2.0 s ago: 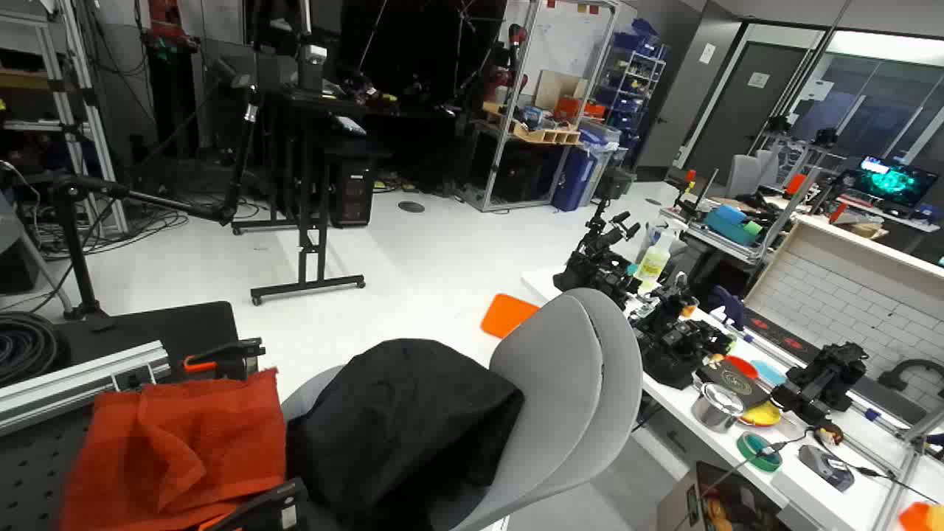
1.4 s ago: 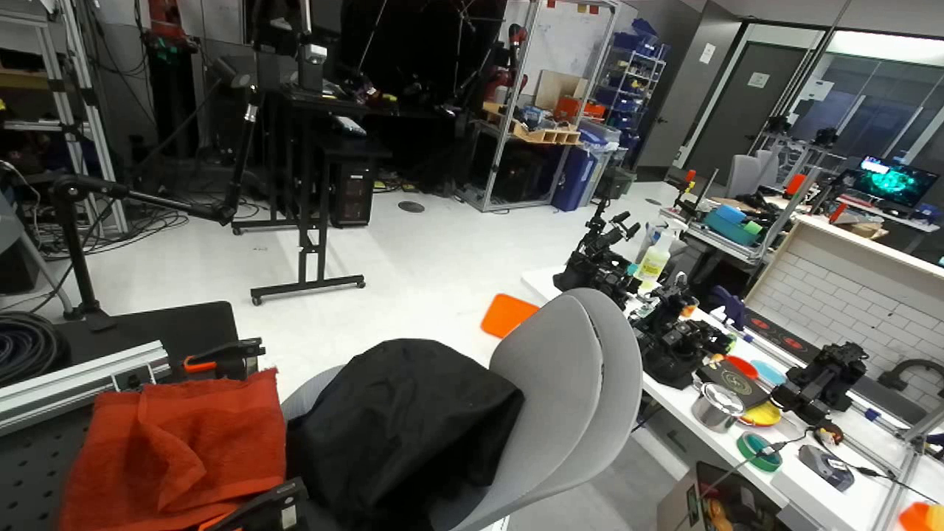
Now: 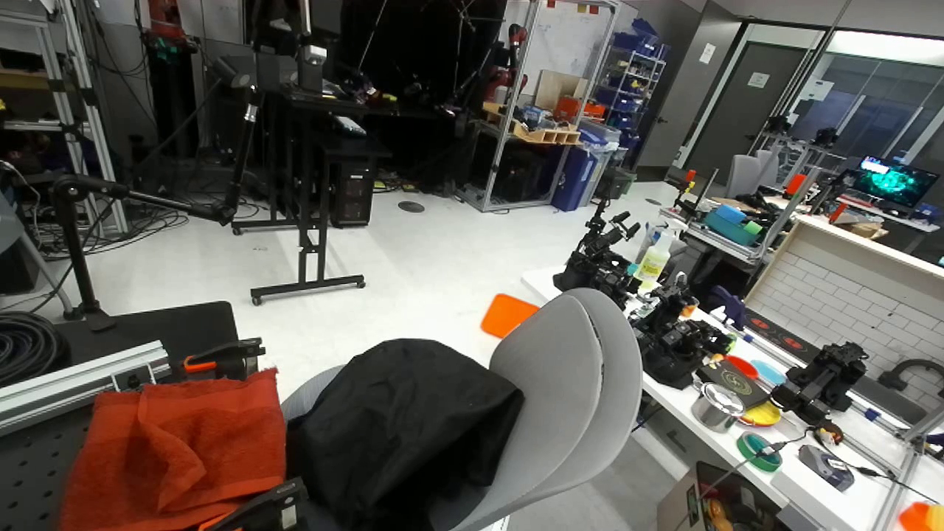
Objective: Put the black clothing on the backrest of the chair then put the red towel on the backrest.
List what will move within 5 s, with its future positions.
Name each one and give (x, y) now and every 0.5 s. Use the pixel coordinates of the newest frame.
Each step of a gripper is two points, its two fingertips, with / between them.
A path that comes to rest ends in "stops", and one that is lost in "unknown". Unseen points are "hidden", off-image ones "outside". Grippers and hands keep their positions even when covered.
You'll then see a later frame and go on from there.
black clothing: (401, 438) (401, 438) (401, 438) (401, 438) (401, 438) (401, 438) (401, 438) (401, 438) (401, 439) (404, 442) (420, 421)
gripper: (311, 90)/(272, 91) (346, 121)/(306, 116) (389, 188)/(350, 173) (420, 265)/(381, 241) (437, 303)/(399, 277) (444, 343)/(408, 316) (438, 365)/(403, 341) (437, 390)/(400, 369) (434, 406)/(401, 388) (428, 404)/(416, 397) (428, 404)/(427, 403)

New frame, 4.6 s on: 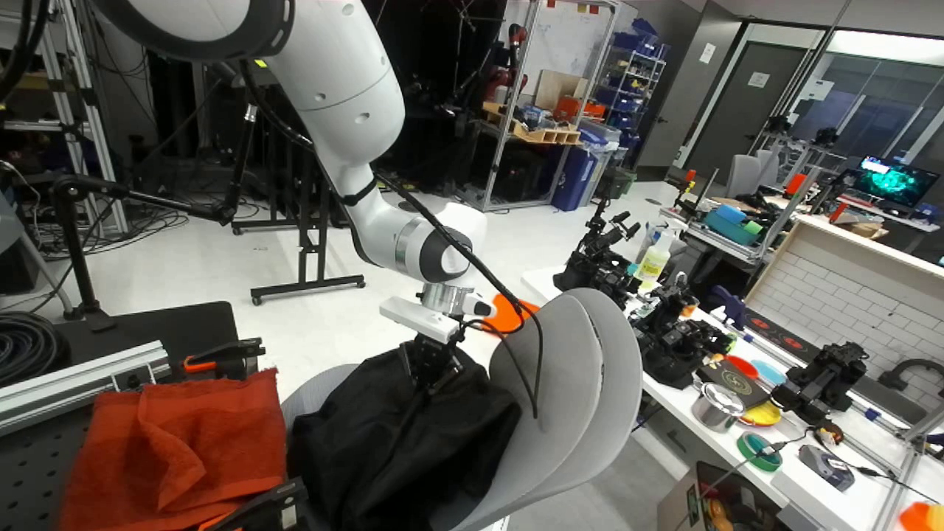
black clothing: (404, 442) (424, 416) (444, 389) (467, 361) (530, 314) (567, 339) (613, 363) (668, 374) (706, 385) (635, 393) (618, 392)
gripper: (427, 404)/(418, 399) (430, 401)/(429, 401) (463, 349)/(462, 349) (499, 284)/(498, 284) (559, 222)/(558, 222) (595, 237)/(593, 237) (703, 295)/(701, 294) (842, 239)/(839, 238) (738, 297)/(736, 296) (659, 312)/(658, 311) (643, 320)/(642, 319)

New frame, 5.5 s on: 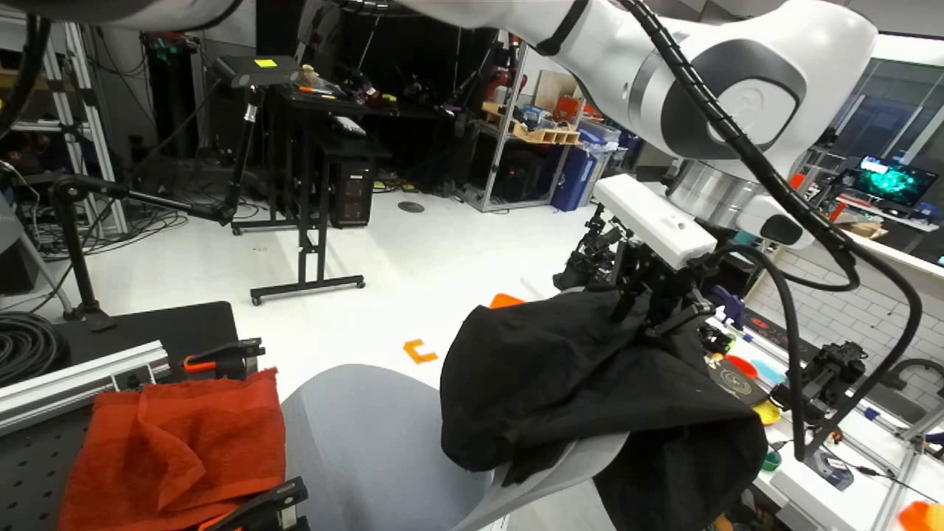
gripper: (637, 345)/(618, 323) (633, 309)/(592, 272) (643, 242)/(594, 216) (560, 232)/(517, 210) (479, 239)/(439, 223) (443, 262)/(405, 244) (428, 267)/(390, 248) (326, 282)/(296, 264) (248, 306)/(221, 287) (274, 341)/(246, 317) (261, 374)/(229, 348)

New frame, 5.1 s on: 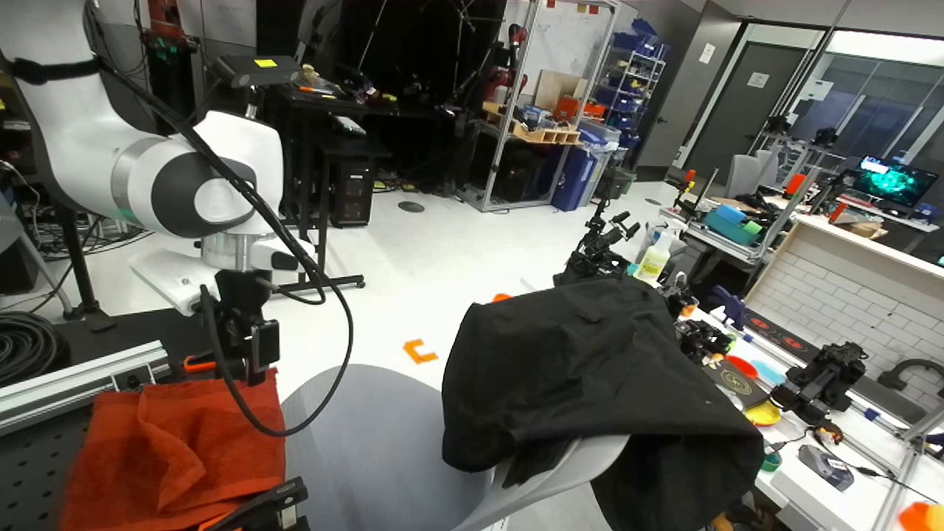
red towel: (180, 456) (180, 457) (180, 458) (180, 460) (186, 463) (227, 457) (304, 437) (407, 418) (529, 411) (625, 403) (694, 375)
gripper: (259, 379)/(226, 353) (270, 423)/(240, 389) (265, 461)/(236, 421) (260, 455)/(245, 437) (261, 448)/(256, 443) (311, 420)/(306, 415) (374, 393)/(369, 387) (457, 337)/(450, 333) (582, 353)/(572, 349) (748, 306)/(732, 304) (766, 288)/(749, 287)

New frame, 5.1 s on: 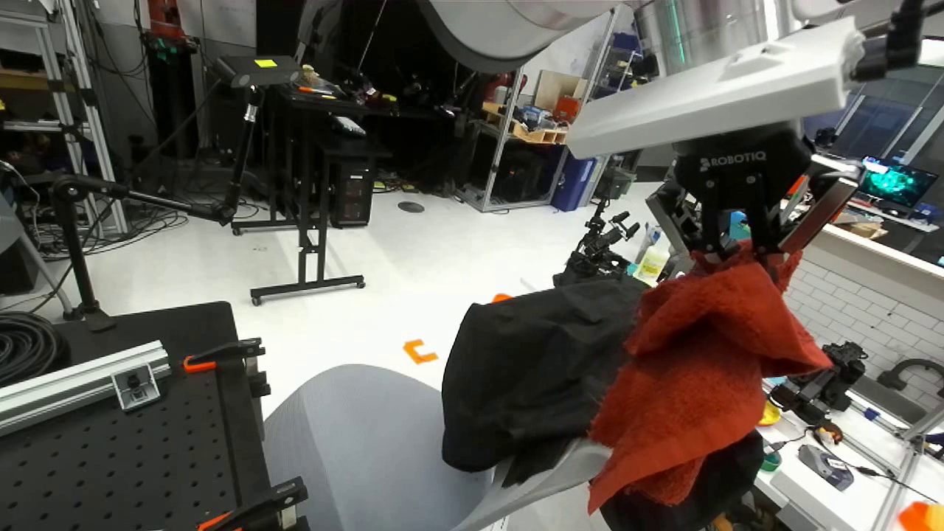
red towel: (704, 372) (795, 308) (763, 234) (642, 240) (640, 253) (630, 296) (629, 338) (631, 362) stops
gripper: (768, 289)/(752, 288) (859, 225)/(839, 226) (820, 135)/(804, 139) (660, 190)/(652, 191) (689, 203)/(679, 203) (674, 256)/(664, 256) (669, 344)/(653, 341) (731, 340)/(662, 330) (755, 255)/(659, 260) (610, 170)/(545, 181) (600, 167)/(535, 178)

